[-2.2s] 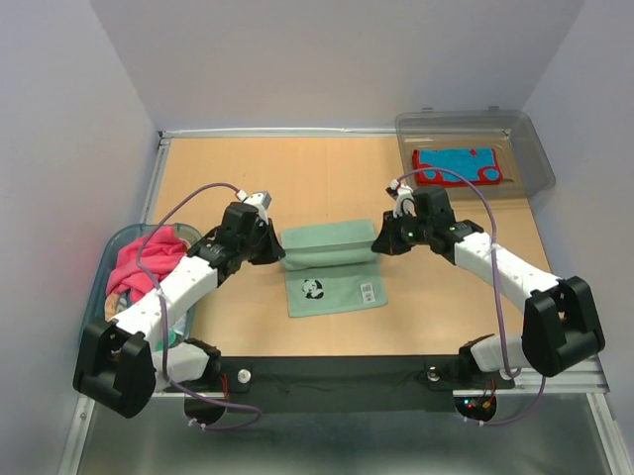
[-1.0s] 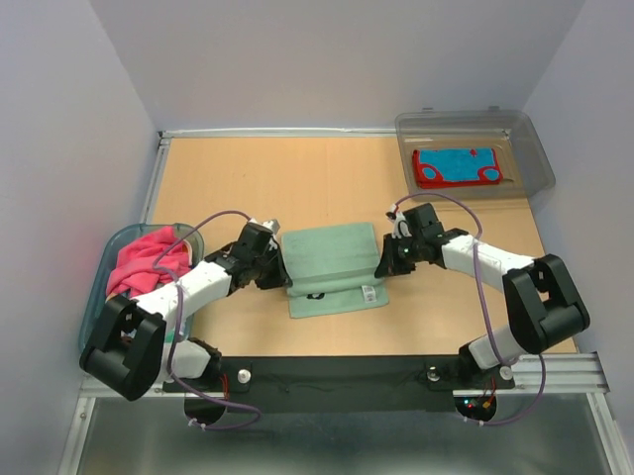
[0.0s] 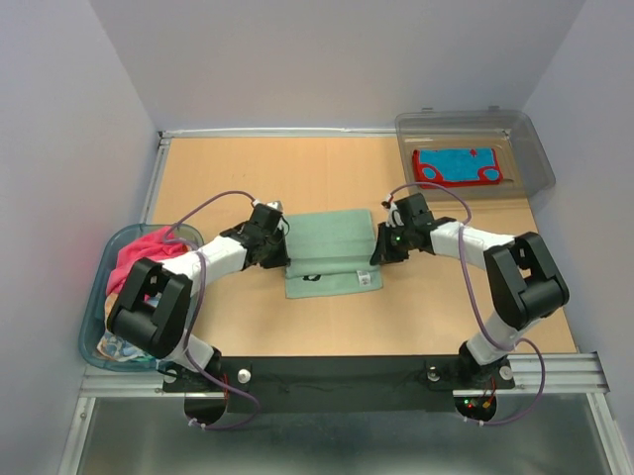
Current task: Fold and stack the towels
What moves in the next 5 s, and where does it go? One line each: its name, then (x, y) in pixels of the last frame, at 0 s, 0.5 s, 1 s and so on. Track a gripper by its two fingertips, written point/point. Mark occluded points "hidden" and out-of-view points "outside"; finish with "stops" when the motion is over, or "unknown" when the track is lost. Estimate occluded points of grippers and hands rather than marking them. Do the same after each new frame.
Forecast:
green towel: (332, 253) (331, 254) (331, 255) (330, 257) (330, 257) (330, 257) (331, 259) (332, 260) (332, 260) (334, 262) (337, 265)
robot's left gripper: (286, 263)/(287, 262) (283, 254)/(284, 254) (284, 261)/(285, 261) (267, 271)/(291, 267) (262, 264)/(290, 260) (253, 246)/(281, 245) (244, 241)/(273, 240) (245, 243)/(273, 242) (245, 243)/(273, 242) (251, 248)/(279, 247) (283, 258)/(308, 258)
robot's right gripper: (375, 262)/(375, 262) (376, 252)/(376, 252) (377, 258)/(377, 258) (378, 262)/(394, 262) (352, 250)/(365, 245) (347, 252)/(353, 250) (356, 265)/(360, 263) (360, 265)/(375, 260) (368, 263)/(371, 262) (373, 268)/(373, 268) (373, 290)/(374, 290)

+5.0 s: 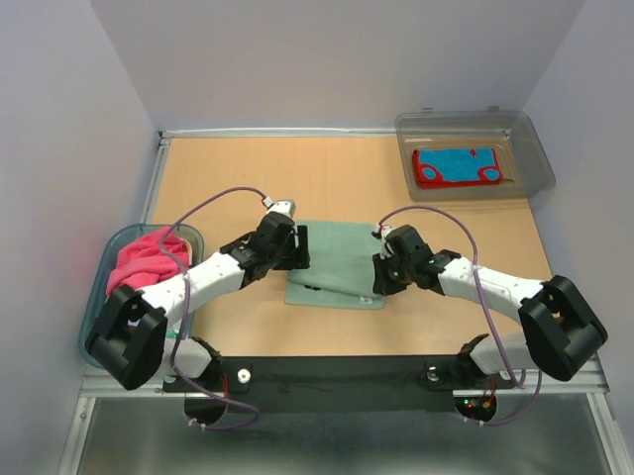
robot's left gripper: (283, 258)/(309, 258) (300, 257)/(320, 257) (298, 276)/(316, 276) (292, 259)/(314, 258) (296, 268)/(316, 269) (291, 287)/(309, 288) (291, 294)/(309, 294) (293, 295)/(310, 293) (298, 304)/(311, 301) (294, 285)/(313, 281) (290, 233)/(303, 231)
robot's right gripper: (373, 290)/(374, 290) (373, 295)/(375, 294) (372, 291)/(377, 289) (363, 289)/(385, 282) (362, 289)/(386, 280) (358, 279)/(377, 272) (361, 293)/(367, 291) (371, 307)/(375, 306) (378, 299)/(380, 299) (378, 250)/(392, 249) (368, 216)/(372, 216)

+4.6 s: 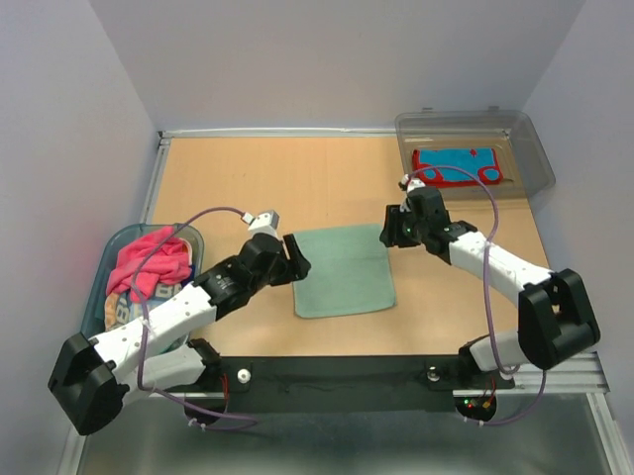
robot's left gripper: (287, 267)/(308, 264) (297, 232)/(309, 231) (291, 238)/(302, 235) (278, 220)/(304, 217) (258, 225)/(286, 227) (256, 224)/(285, 228) (271, 215)/(293, 223) (285, 219)/(298, 228) (287, 225)/(299, 234) (290, 228)/(298, 235) (294, 232)/(295, 232)
robot's right gripper: (379, 238)/(392, 237) (366, 219)/(369, 218) (373, 226)/(375, 225) (372, 212)/(381, 206) (369, 225)/(377, 218) (368, 227)/(371, 223) stops

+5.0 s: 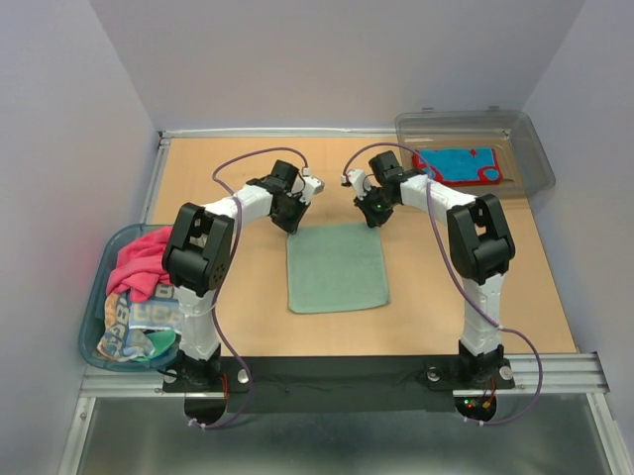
green towel: (337, 268) (336, 265) (332, 254) (331, 260) (332, 264) (332, 266) (332, 267) (341, 254) stops
robot's left gripper: (294, 232)/(295, 232) (292, 228)/(292, 228) (288, 211)/(288, 211) (283, 230)/(283, 230) (286, 250)/(286, 250) (286, 262)/(286, 262) (285, 274)/(285, 274) (299, 253)/(299, 253) (303, 248)/(303, 248) (298, 252)/(298, 252) (298, 254)/(298, 254)
robot's right gripper: (371, 225)/(371, 225) (374, 220)/(374, 220) (373, 199)/(373, 199) (374, 224)/(374, 224) (375, 239)/(375, 239) (375, 244)/(375, 244) (374, 260)/(374, 260) (388, 244)/(388, 244) (394, 231)/(394, 231) (391, 241)/(391, 241) (389, 240)/(389, 240)

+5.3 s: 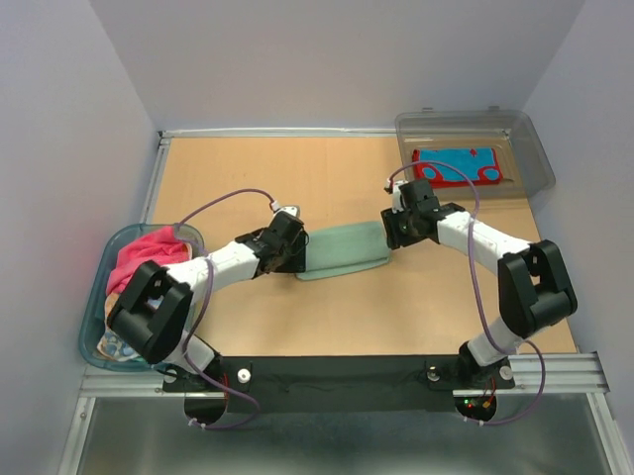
robot's left gripper: (284, 265)/(303, 266) (292, 248)/(311, 247) (297, 282)/(306, 281) (292, 274)/(311, 267) (310, 279)/(317, 276) (297, 281)/(312, 274) (302, 274)/(318, 267) (320, 241)/(329, 236) (307, 251)/(312, 245) (296, 240)/(312, 232) (310, 294)/(325, 290)
robot's right gripper: (387, 244)/(399, 240) (369, 237)/(379, 234) (377, 263)/(385, 262) (373, 252)/(389, 252) (372, 263)/(379, 264) (379, 259)/(386, 260) (377, 243)/(385, 244) (360, 226)/(369, 228) (372, 227)/(380, 231) (383, 226)/(393, 227) (396, 244)/(405, 245)

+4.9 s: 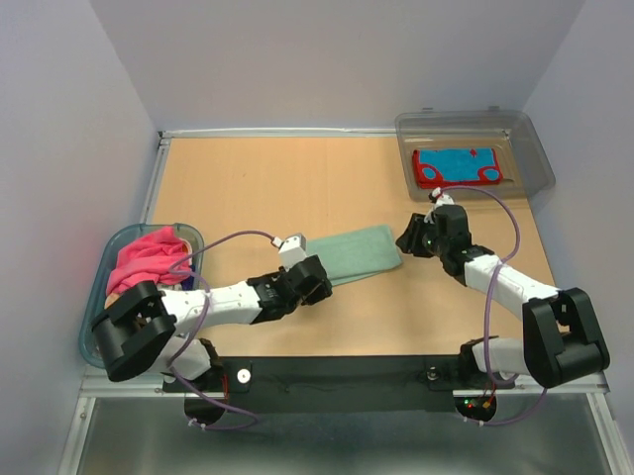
green towel: (351, 256) (351, 256) (350, 255) (351, 253) (352, 250) (352, 251) (352, 251) (352, 251) (332, 250) stops
robot's left gripper: (313, 287)/(329, 282) (312, 292)/(323, 285) (313, 288)/(319, 283) (315, 283)/(316, 282) (308, 277)/(309, 276) (303, 276)/(307, 272) (294, 262)/(307, 253) (305, 263)/(313, 259) (281, 259)/(305, 248) (365, 249)/(392, 258) (366, 259)/(387, 272)
robot's right gripper: (396, 241)/(406, 242) (394, 250)/(403, 251) (391, 252)/(401, 253) (391, 256)/(398, 257) (400, 257)/(400, 257) (399, 257)/(400, 258) (390, 234)/(399, 235) (387, 261)/(394, 262) (398, 244)/(416, 246) (415, 245)/(444, 254) (417, 247)/(446, 257)

